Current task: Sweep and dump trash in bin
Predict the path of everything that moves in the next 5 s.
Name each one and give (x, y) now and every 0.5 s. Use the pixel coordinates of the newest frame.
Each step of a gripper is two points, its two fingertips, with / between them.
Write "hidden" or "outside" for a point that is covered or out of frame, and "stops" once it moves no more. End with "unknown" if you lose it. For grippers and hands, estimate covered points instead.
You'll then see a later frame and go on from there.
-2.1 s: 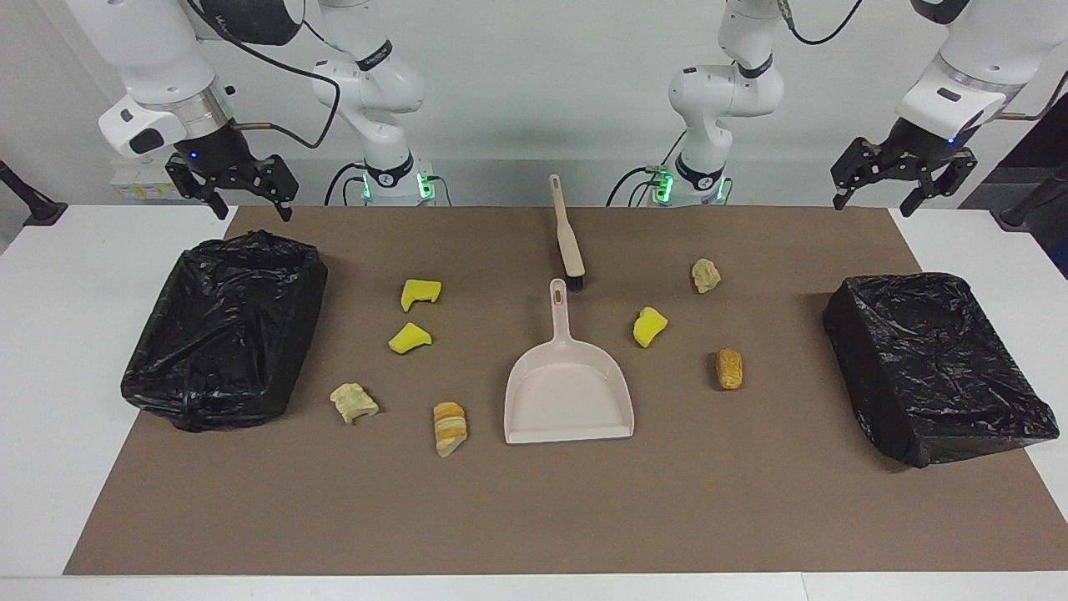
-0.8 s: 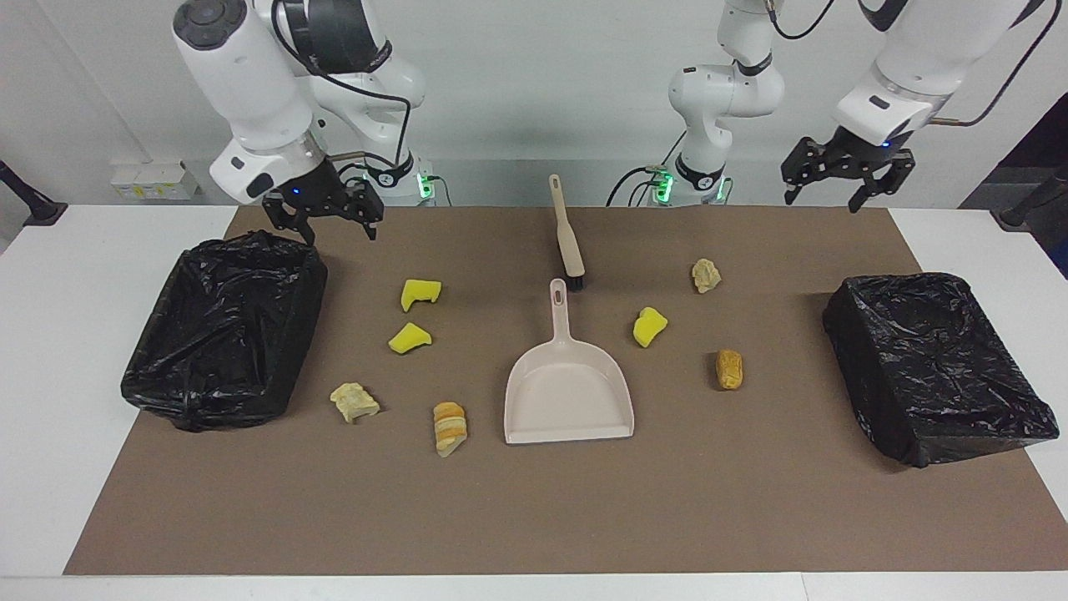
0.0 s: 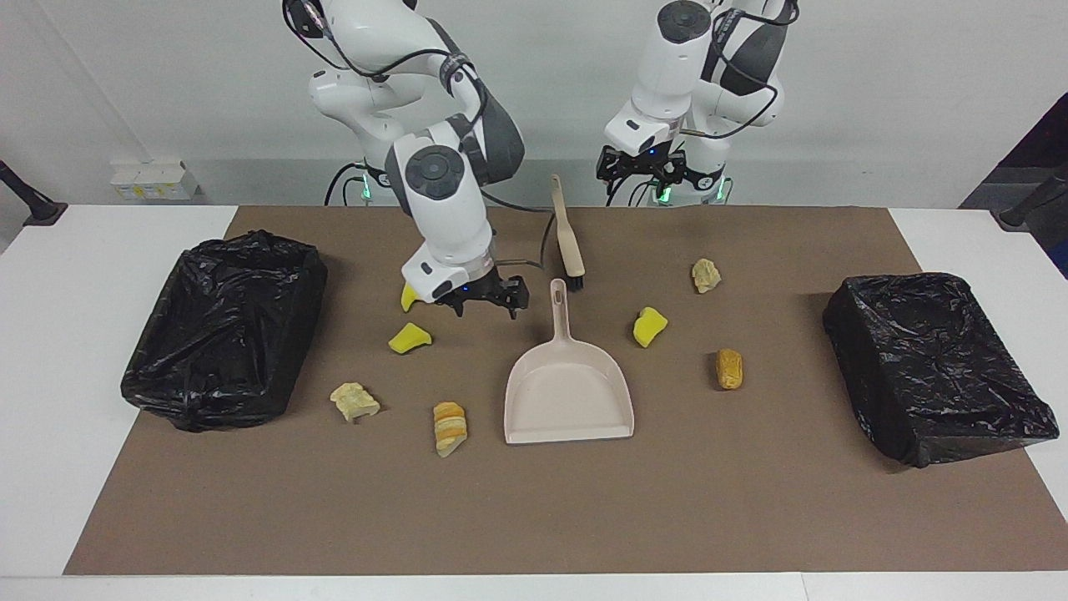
beige dustpan: (567, 382) (567, 382) (568, 383) (571, 385) (545, 379) (504, 351) (509, 316) (533, 316) stops
beige hand brush with black bristles: (567, 237) hidden hidden hidden (618, 241) (701, 249) (731, 221) (713, 246) (706, 287) (707, 294) (757, 335)
beige bread chunk: (706, 275) (706, 275) (706, 275) (706, 275) (706, 275) (706, 275) (706, 275) (706, 275) (693, 310) (686, 318) (687, 318)
robot's left gripper: (609, 193)/(654, 195) (557, 198)/(597, 199) (542, 213)/(578, 213) (563, 214)/(573, 214) (606, 217)/(617, 216) (685, 220)/(696, 218) (702, 204)/(710, 197) (679, 234)/(686, 226) (673, 273)/(681, 266) (670, 271)/(680, 266) (739, 301)/(752, 300)
robot's right gripper: (465, 313)/(514, 316) (540, 313)/(585, 320) (545, 325)/(573, 328) (549, 329)/(565, 328) (484, 336)/(499, 327) (439, 325)/(448, 312) (453, 308)/(455, 295) (481, 318)/(481, 304) stops

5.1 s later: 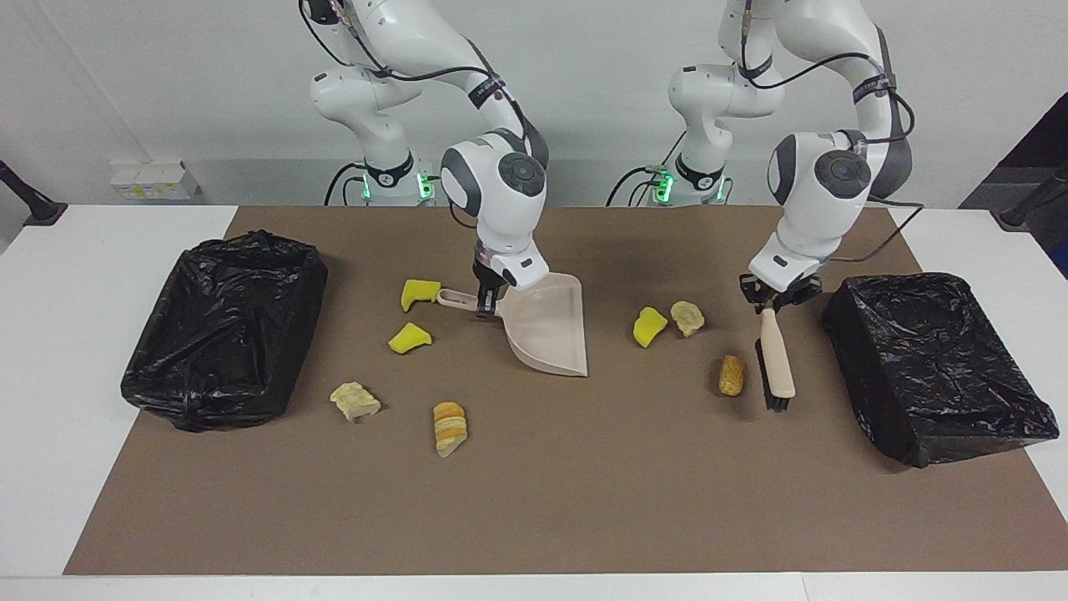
beige hand brush with black bristles: (773, 347) (778, 373) (759, 350) (705, 327) (641, 314) (588, 299) (593, 275) (642, 249) (644, 259) (613, 279) (565, 269)
yellow sponge piece: (649, 326) (649, 326) (649, 326) (647, 325) (605, 314) (565, 300) (549, 297) (552, 299) (552, 299) (552, 299) (527, 303)
beige bread chunk: (688, 317) (688, 317) (687, 317) (679, 315) (646, 305) (636, 302) (636, 302) (636, 302) (623, 303) (598, 305) (552, 312)
golden-brown nugget: (731, 376) (733, 376) (728, 375) (680, 364) (617, 357) (569, 354) (556, 354) stops
robot's left gripper: (757, 310)/(770, 310) (776, 340)/(789, 343) (760, 312)/(773, 314) (695, 293)/(707, 294) (632, 283)/(643, 284) (580, 268)/(591, 270) (577, 238)/(588, 240) (627, 214)/(638, 212) (636, 243)/(645, 239) (593, 259)/(602, 256) (546, 244)/(556, 243)

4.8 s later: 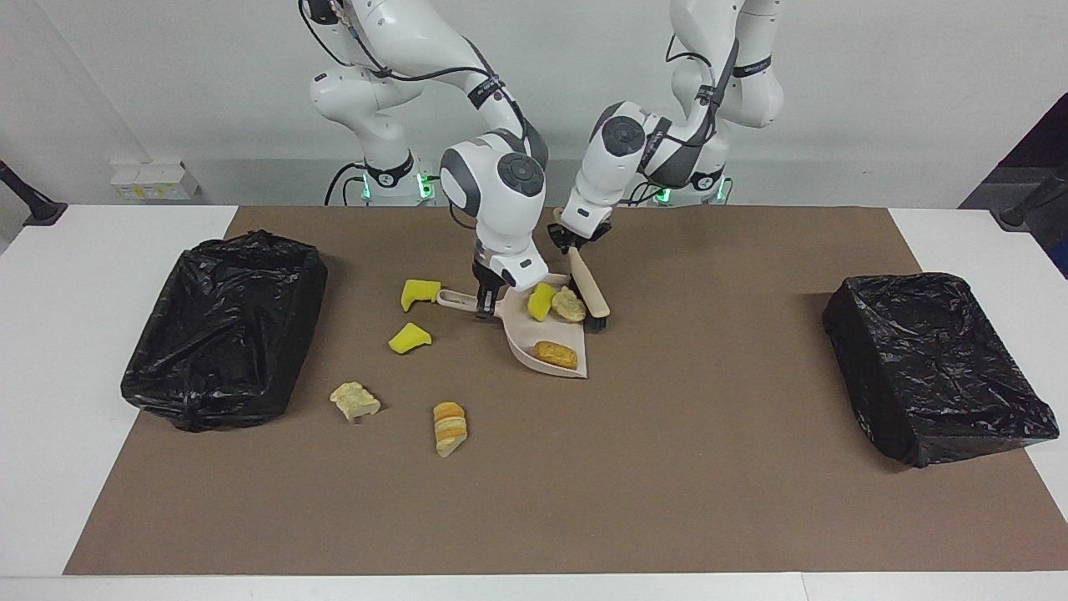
beige dustpan: (534, 321) (531, 323) (523, 331) (481, 330) (379, 322) (253, 310) (175, 286) (149, 259) (183, 264) (277, 301) (399, 338)
beige hand brush with black bristles: (582, 275) (567, 261) (583, 246) (578, 225) (563, 215) (558, 221) stops
yellow sponge piece: (541, 300) (523, 306) (516, 313) (473, 311) (374, 302) (255, 288) (205, 280) (230, 295) hidden hidden (242, 302)
beige bread chunk: (567, 304) (550, 315) (548, 322) (507, 320) (410, 312) (291, 304) (241, 294) (267, 295) (279, 296) hidden (279, 296)
golden-brown nugget: (556, 354) (553, 356) (545, 364) (503, 366) (398, 363) (265, 355) (210, 344) (240, 344) (254, 344) hidden (254, 344)
robot's left gripper: (562, 252)/(572, 250) (544, 237)/(555, 236) (575, 218)/(586, 217) (570, 196)/(580, 195) (549, 190)/(559, 189) (544, 203)/(554, 203) (542, 214)/(565, 211) (564, 230)/(603, 227) (646, 252)/(691, 253) (743, 228)/(799, 233) (796, 209)/(858, 213)
robot's right gripper: (481, 317)/(483, 305) (481, 317)/(482, 305) (467, 330)/(470, 318) (428, 335)/(430, 320) (319, 318)/(325, 301) (157, 297)/(167, 281) (99, 262)/(109, 246) (77, 237)/(87, 220) (87, 223)/(98, 208) (204, 257)/(220, 245) (351, 285)/(368, 277)

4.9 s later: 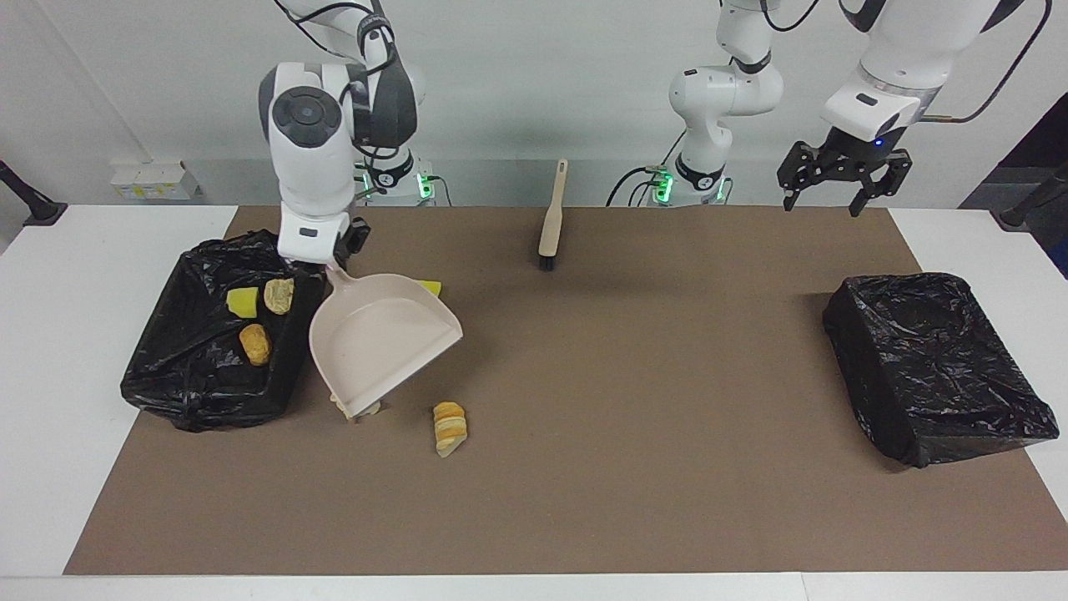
beige dustpan: (379, 332) (486, 363) (545, 372) (581, 377) stops
beige hand brush with black bristles: (552, 219) (552, 219) (552, 219) (552, 219) (552, 219) (552, 219) (552, 219) (552, 219) (552, 219) (550, 222) (515, 246)
robot's left gripper: (791, 207)/(852, 211) (804, 210)/(865, 215) (803, 212)/(864, 217) (812, 212)/(872, 218) (810, 212)/(871, 218) (808, 212)/(869, 218) (805, 212)/(866, 218) (805, 212)/(866, 218) (797, 211)/(858, 218) (769, 217)/(829, 224) (694, 247)/(750, 253)
robot's right gripper: (324, 278)/(340, 269) (456, 306)/(472, 302) (541, 325)/(556, 324) (570, 323)/(586, 323) (559, 301)/(601, 301) (532, 243)/(575, 246) (539, 208)/(578, 214) (538, 194)/(575, 199) (543, 193)/(570, 197) (556, 195)/(566, 197) (523, 213)/(534, 214)

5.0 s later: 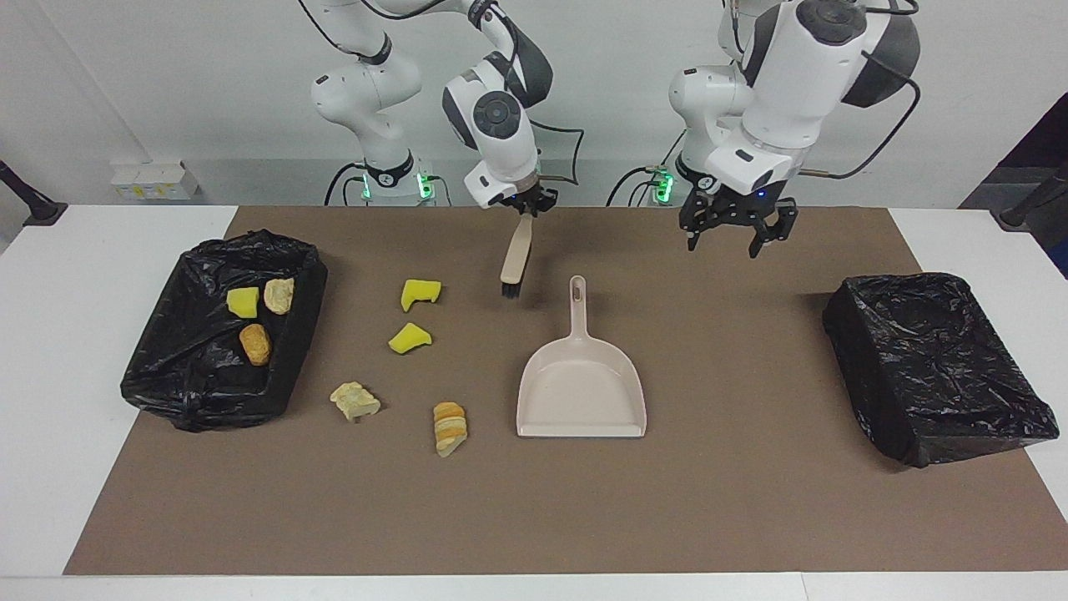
beige dustpan: (581, 377) (581, 377) (581, 377) (581, 377) (588, 383) (598, 366) (605, 353) (601, 355) stops
beige hand brush with black bristles: (519, 244) (438, 288) (342, 338) (322, 382) (361, 383) (417, 366) (452, 345) (436, 313) (423, 291) (416, 285) (430, 291)
L-shaped yellow sponge piece: (420, 294) (420, 294) (420, 294) (420, 294) (420, 294) hidden hidden hidden (421, 294) (422, 293) (442, 302)
yellow sponge piece: (409, 337) (409, 337) (409, 337) (409, 337) (409, 337) (417, 336) (424, 336) (424, 336) (424, 336) (424, 336) (437, 338)
pale torn pastry piece: (354, 401) (354, 401) (354, 401) (355, 401) (390, 390) (445, 381) (489, 372) (503, 366) (511, 362) stops
orange striped croissant piece: (449, 427) (449, 427) (449, 427) (449, 427) (449, 427) (461, 427) (471, 427) stops
robot's left gripper: (697, 246)/(754, 252) (607, 274)/(656, 277) (559, 296)/(603, 299) (560, 312)/(593, 315) (585, 320)/(599, 322) (638, 295)/(651, 302) (652, 300)/(663, 310) (654, 309)/(664, 319) stops
robot's right gripper: (526, 211)/(537, 213) (442, 251)/(454, 252) (330, 302)/(344, 301) (296, 345)/(310, 343) (339, 344)/(352, 341) (394, 332)/(407, 330) (458, 313)/(469, 310) (459, 292)/(471, 291) (417, 244)/(428, 245) (410, 237)/(420, 240) (443, 261)/(453, 264)

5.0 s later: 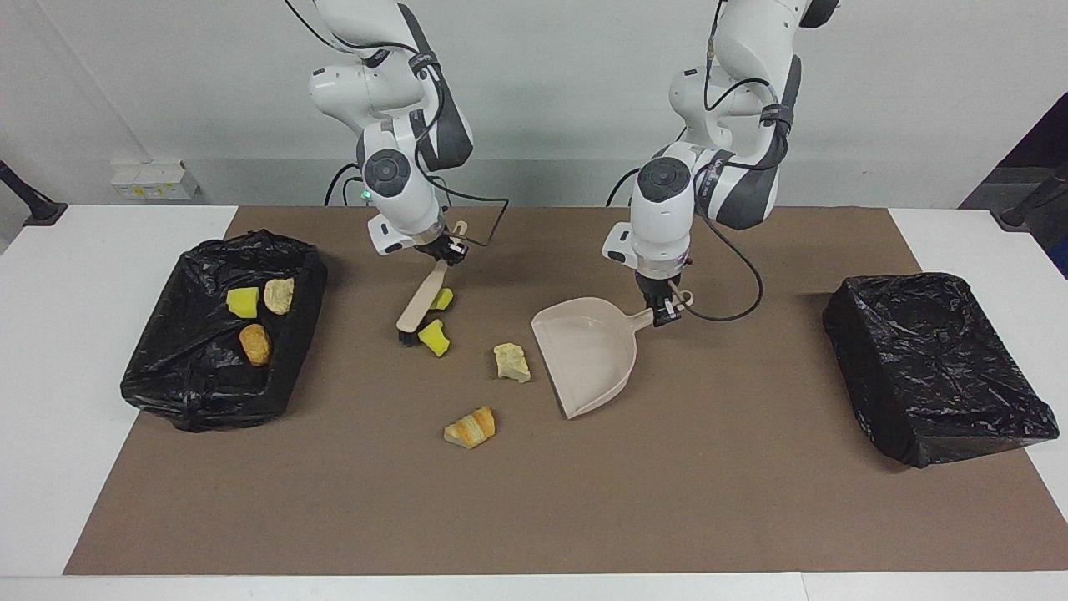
beige hand brush with black bristles: (427, 290) (487, 313) (541, 314) (557, 303) (493, 326) (432, 376) (432, 415) (488, 400) (538, 355) (562, 314) (501, 312)
L-shaped yellow sponge piece: (439, 300) (502, 327) (560, 322) (582, 314) (521, 340) (460, 393) (451, 430) (506, 414) (563, 369) (591, 335) (585, 327)
yellow sponge piece: (434, 337) (504, 354) (556, 351) (582, 353) (581, 356) (581, 356) (581, 356) (581, 356) (599, 342) (609, 331) (613, 326)
pale torn pastry piece: (511, 362) (532, 362) (574, 367) (594, 371) (601, 372) (601, 372) (601, 372) (601, 372) (610, 365) (619, 359) (628, 357)
orange striped croissant piece: (471, 427) (471, 427) (471, 427) (471, 427) (471, 427) (471, 427) (479, 426) (533, 406) (576, 386) (601, 374) (606, 370)
robot's right gripper: (441, 259)/(451, 263) (497, 281)/(508, 283) (550, 277)/(561, 277) (551, 259)/(563, 256) (484, 286)/(497, 285) (433, 332)/(446, 332) (432, 383)/(445, 383) (501, 355)/(513, 353) (548, 302)/(559, 298) (548, 276)/(559, 271) (495, 278)/(507, 275)

